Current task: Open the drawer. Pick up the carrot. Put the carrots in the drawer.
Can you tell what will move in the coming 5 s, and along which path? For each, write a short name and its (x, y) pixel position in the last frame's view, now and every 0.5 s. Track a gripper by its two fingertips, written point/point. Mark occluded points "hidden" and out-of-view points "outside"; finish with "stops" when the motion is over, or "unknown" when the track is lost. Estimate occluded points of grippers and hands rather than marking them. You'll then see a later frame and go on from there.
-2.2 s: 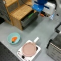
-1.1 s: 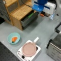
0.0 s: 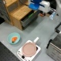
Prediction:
gripper: (35, 11)/(42, 14) (34, 13)/(41, 16) (35, 16)/(42, 19) (36, 16)/(42, 19) (38, 15)/(44, 18) (37, 15)/(44, 18) (36, 14)/(42, 17) (35, 14)/(41, 17) (32, 14)/(39, 17) (30, 14)/(36, 17) (29, 15)/(36, 18)

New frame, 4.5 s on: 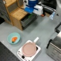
gray fabric drawer: (27, 14) (27, 14) (27, 14) (27, 14) (27, 14) (27, 14) (28, 15) (31, 16) (31, 16) (32, 17) (32, 17)
gripper: (30, 14)/(36, 17) (29, 15)/(36, 18) (30, 15)/(36, 18) (30, 16)/(37, 18) (31, 16)/(37, 19) (32, 17)/(38, 19) (33, 18)/(39, 21) (35, 19)/(42, 22) (35, 19)/(42, 22) (36, 20)/(43, 23) (37, 20)/(43, 23)

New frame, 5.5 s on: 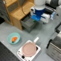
gripper: (37, 20)/(43, 24) (37, 20)/(43, 23) (36, 19)/(43, 22) (35, 18)/(42, 21) (33, 18)/(40, 21) (29, 19)/(36, 23) (24, 20)/(31, 24) (18, 23)/(24, 27) (15, 25)/(21, 29) (14, 28)/(20, 32) (14, 29)/(19, 34)

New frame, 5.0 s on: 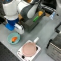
gripper: (14, 29)/(19, 34) (14, 31)/(19, 35) (13, 33)/(18, 37) (12, 33)/(17, 37) (12, 33)/(17, 37) (11, 34)/(16, 38) (10, 35)/(15, 40) (9, 37)/(14, 41) (9, 37)/(14, 41) stops

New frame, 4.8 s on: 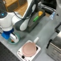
orange toy carrot: (14, 40) (14, 40) (14, 40) (14, 40) (14, 40) (14, 41) (14, 41) (13, 40) (13, 38) (14, 38) (16, 37)
gripper: (10, 37)/(14, 41) (10, 37)/(15, 41) (12, 37)/(16, 41) (12, 37)/(17, 41) (14, 38)/(17, 41) (14, 39)/(16, 41) (14, 39)/(16, 41) (14, 38)/(16, 39) (14, 36)/(16, 38) (15, 35)/(17, 37) (16, 34)/(18, 36)

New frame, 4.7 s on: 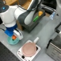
orange toy carrot: (14, 37) (16, 36) (19, 36) (21, 35) (22, 32) (21, 30) (22, 28) (23, 26) (24, 25) (26, 24) (27, 24)
gripper: (15, 35)/(17, 37) (17, 34)/(19, 35) (18, 33)/(21, 35) (21, 33)/(24, 34) (21, 30)/(24, 31) (19, 28)/(23, 29) (19, 24)/(23, 25) (20, 24)/(24, 24) (21, 24)/(25, 23) (22, 24)/(26, 22) (24, 24)/(26, 22)

